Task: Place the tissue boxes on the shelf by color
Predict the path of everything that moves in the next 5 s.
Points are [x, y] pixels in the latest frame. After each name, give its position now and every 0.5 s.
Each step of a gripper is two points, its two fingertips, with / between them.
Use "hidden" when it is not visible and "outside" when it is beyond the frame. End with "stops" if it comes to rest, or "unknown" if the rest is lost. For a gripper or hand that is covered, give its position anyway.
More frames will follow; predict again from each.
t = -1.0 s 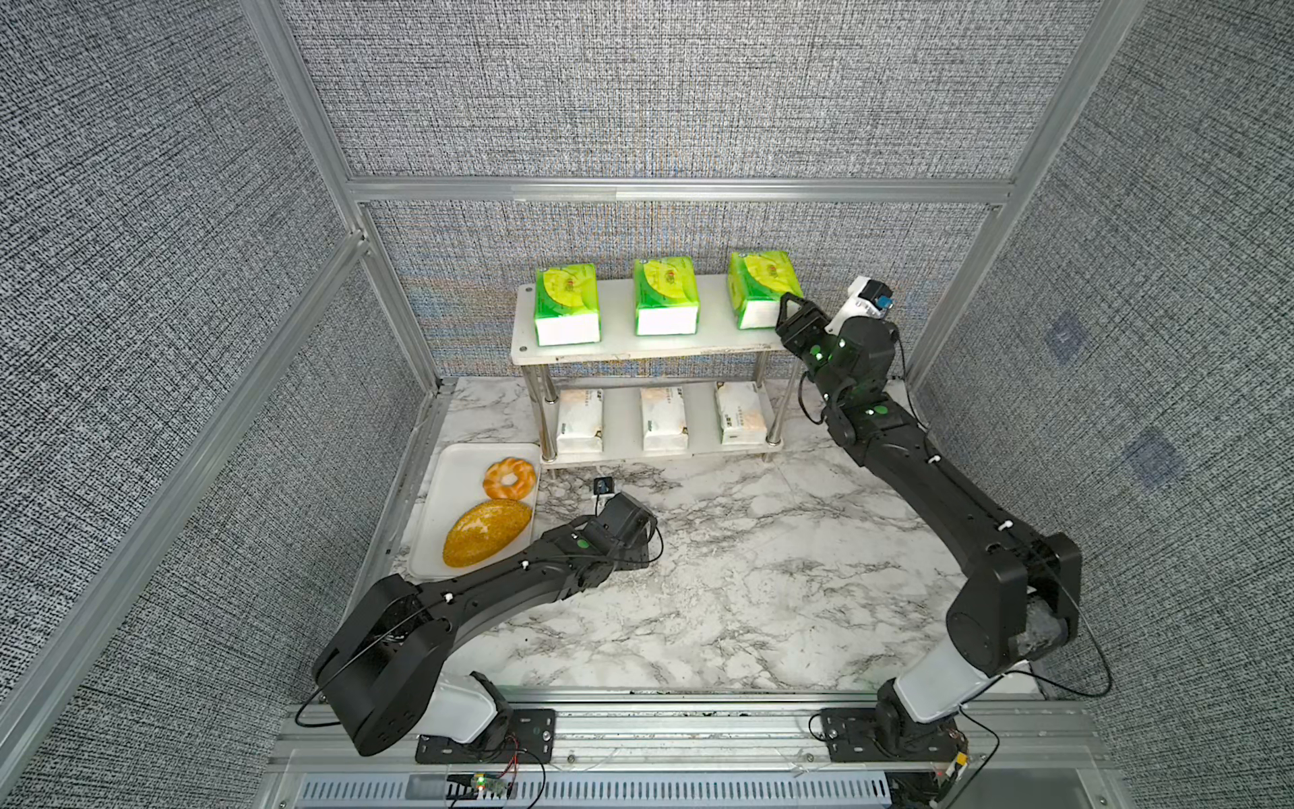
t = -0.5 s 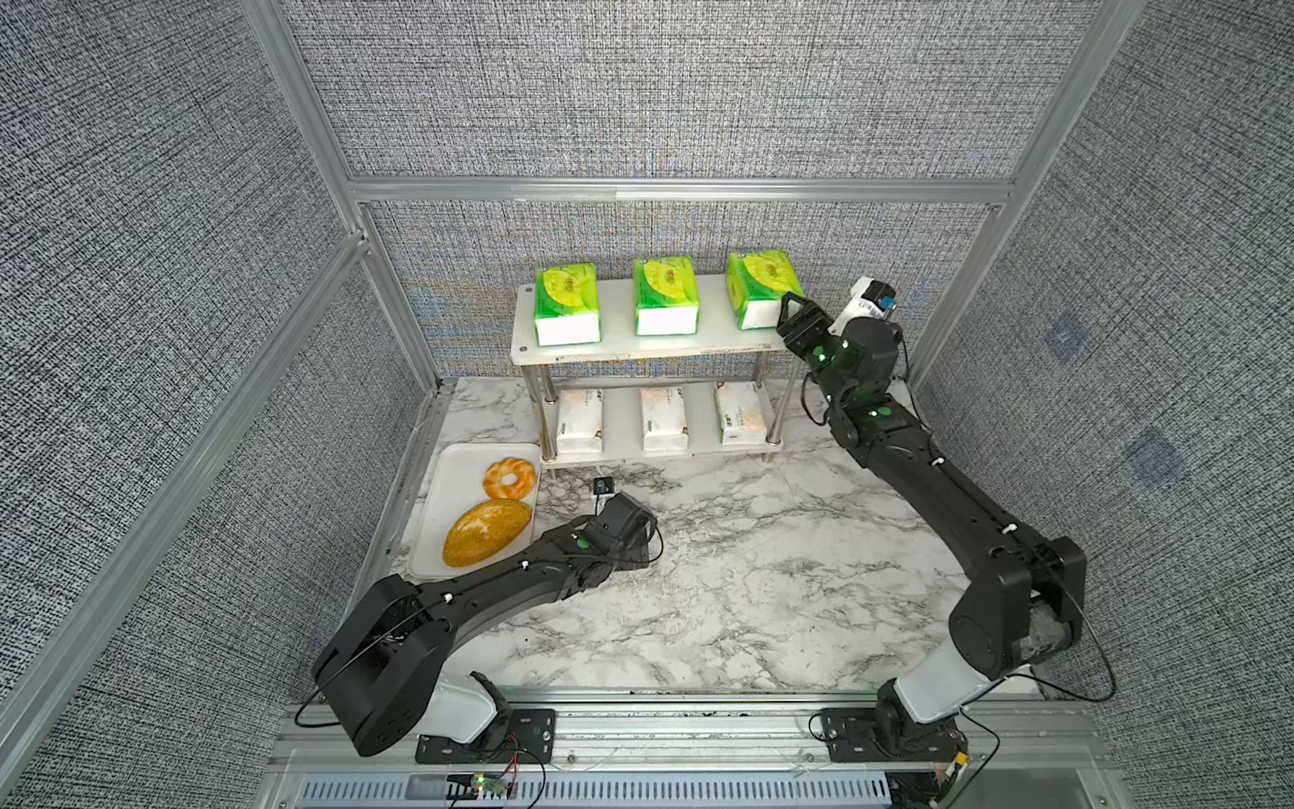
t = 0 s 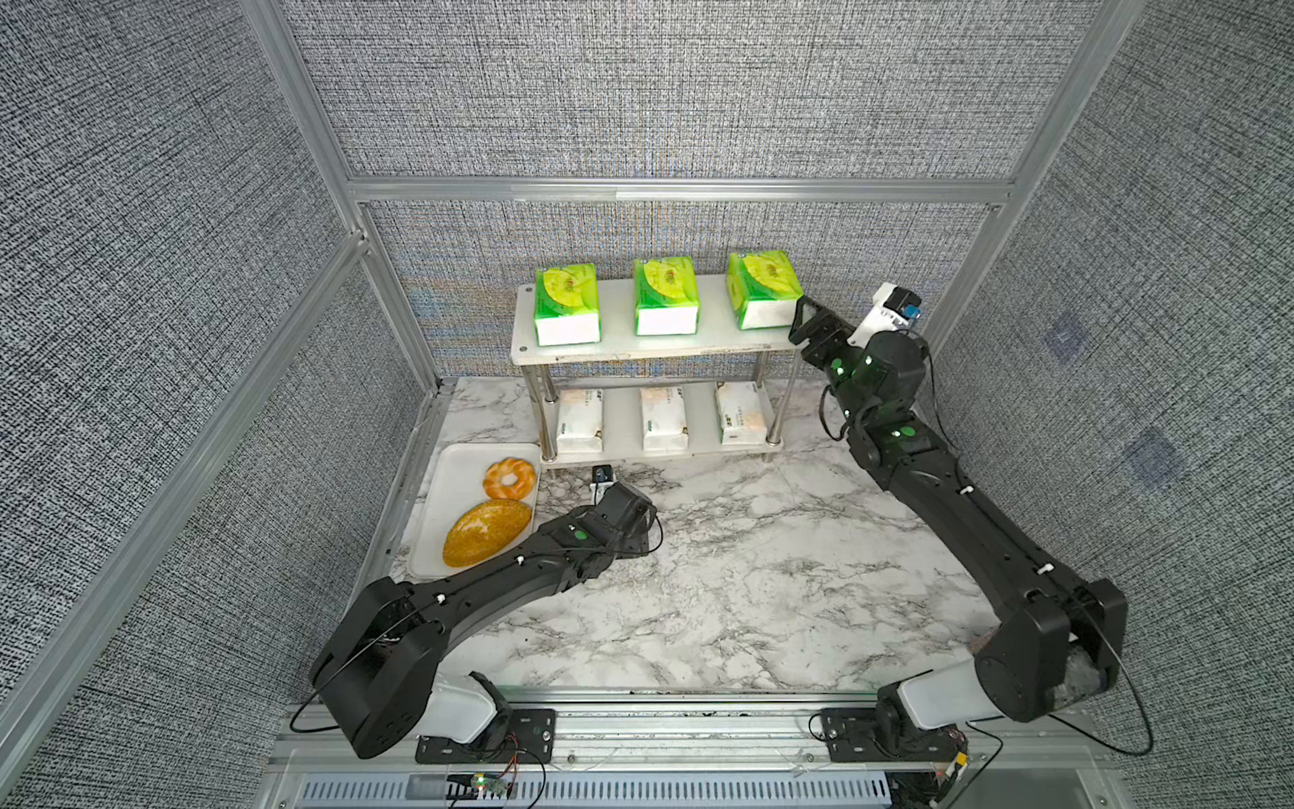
robot's left gripper: [597, 533]/[639, 530] [545, 493]/[598, 484] [473, 505]/[525, 491] [474, 494]/[521, 491] [479, 487]/[529, 484] stops
robot's right gripper: [802, 296]/[839, 321] [784, 426]/[835, 429] [821, 492]/[872, 495] [836, 493]/[887, 498] [820, 489]/[870, 486] stops

